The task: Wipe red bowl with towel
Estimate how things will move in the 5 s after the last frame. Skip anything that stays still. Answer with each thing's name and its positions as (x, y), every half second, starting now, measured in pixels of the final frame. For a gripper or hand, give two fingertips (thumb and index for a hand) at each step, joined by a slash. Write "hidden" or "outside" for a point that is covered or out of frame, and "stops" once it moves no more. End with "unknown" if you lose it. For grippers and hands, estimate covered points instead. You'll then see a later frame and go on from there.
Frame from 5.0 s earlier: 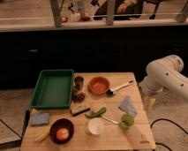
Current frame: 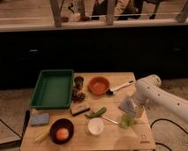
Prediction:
human hand: (103, 17)/(100, 19) (105, 15)/(102, 18) (107, 14)/(105, 16) (110, 12)/(108, 15) (112, 10)/(110, 13) (114, 9)/(113, 12) (116, 7)/(115, 10) (119, 6)/(118, 9) stops

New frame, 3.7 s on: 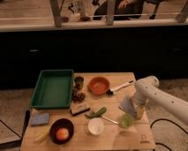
blue-gray towel: (128, 106) (128, 106) (128, 106) (128, 106) (127, 105) (126, 103) (125, 101) (123, 99) (122, 97) (121, 95) (120, 93)
robot's right gripper: (139, 118)/(132, 101) (140, 118)/(132, 101) (140, 118)/(133, 101) (139, 118)/(131, 101) (135, 116)/(129, 104) (132, 111)/(131, 109) (132, 110)/(132, 109) (133, 111)/(132, 109) (133, 110)/(133, 109) (132, 105)/(131, 104) (128, 101)/(128, 99)

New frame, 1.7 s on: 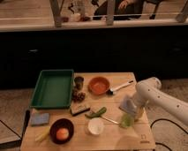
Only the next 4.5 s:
blue-gray towel: (128, 106) (127, 104) (126, 102) (124, 100) (123, 98) (122, 96) (120, 94) (119, 92) (118, 90) (117, 88)
robot's right gripper: (138, 118)/(130, 101) (134, 114)/(129, 106) (132, 110)/(132, 109) (132, 110)/(132, 109) (133, 110)/(132, 109) (133, 108)/(132, 107) (130, 104)/(129, 103) (127, 99)/(127, 98) (123, 95)/(123, 94) (119, 91)/(119, 90)

